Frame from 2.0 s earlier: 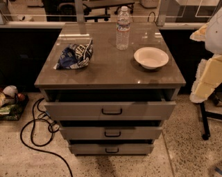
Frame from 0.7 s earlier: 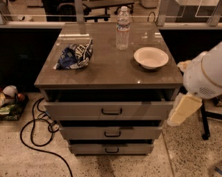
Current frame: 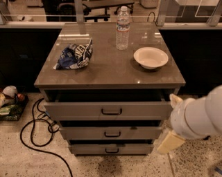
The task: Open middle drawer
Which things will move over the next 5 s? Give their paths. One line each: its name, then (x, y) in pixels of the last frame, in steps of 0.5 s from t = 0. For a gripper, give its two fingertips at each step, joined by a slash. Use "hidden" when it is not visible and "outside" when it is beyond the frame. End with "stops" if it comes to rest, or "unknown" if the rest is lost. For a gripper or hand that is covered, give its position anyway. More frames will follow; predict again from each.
robot gripper: (171, 96)/(159, 151) (167, 111)/(149, 163) (165, 115)/(144, 163) (166, 123)/(149, 168) (167, 132)/(153, 174) (167, 138)/(157, 176) (165, 142)/(159, 176) (162, 141)/(157, 176) (152, 137)/(150, 176) (138, 139)/(139, 176) (131, 140)/(133, 176)

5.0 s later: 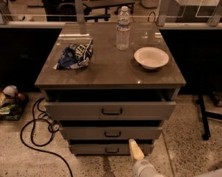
robot gripper: (131, 140)/(133, 176) (130, 139)/(132, 176) (126, 134)/(127, 171) (123, 129)/(125, 164) (126, 126)/(126, 159) (127, 123)/(127, 154) (127, 120)/(126, 150) (125, 118)/(125, 147) (125, 119)/(125, 145) (125, 121)/(125, 143) (125, 124)/(125, 139)

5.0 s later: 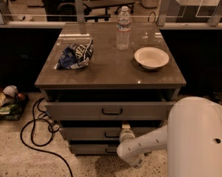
gray drawer with black handle: (111, 131) (111, 132) (111, 133) (111, 134) (111, 135) (111, 136) (111, 137) (111, 138) (111, 140) stops
robot gripper: (125, 124)/(125, 139) (126, 128)/(125, 139) (126, 129)/(126, 140) (126, 132)/(126, 142) (127, 134)/(127, 145) (127, 137)/(127, 147) (127, 139)/(126, 149) (125, 141)/(125, 151) (124, 144)/(124, 153) (123, 146)/(123, 155) (123, 146)/(123, 155)

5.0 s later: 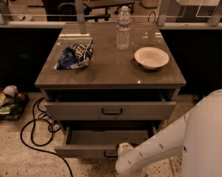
robot gripper: (123, 146)/(123, 155) (122, 142)/(124, 157) (122, 139)/(124, 160) (120, 130)/(124, 167) (123, 127)/(126, 166) (128, 125)/(129, 167) (135, 129)/(133, 169) (135, 137)/(134, 165) (136, 137)/(135, 158) (138, 138)/(138, 150) (143, 139)/(143, 144)

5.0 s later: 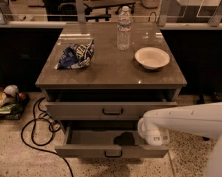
gray drawer with black handle: (111, 140) (111, 140) (111, 140) (111, 141) (111, 142) (111, 145) (111, 150) (111, 154) (111, 157) stops
robot gripper: (143, 139)/(143, 144) (145, 141)/(145, 145) (146, 142)/(146, 146) (147, 145)/(147, 148) (148, 148)/(148, 151) (150, 155)/(150, 158) (151, 163)/(151, 166) (150, 171)/(150, 173) (150, 175)/(150, 176) stops

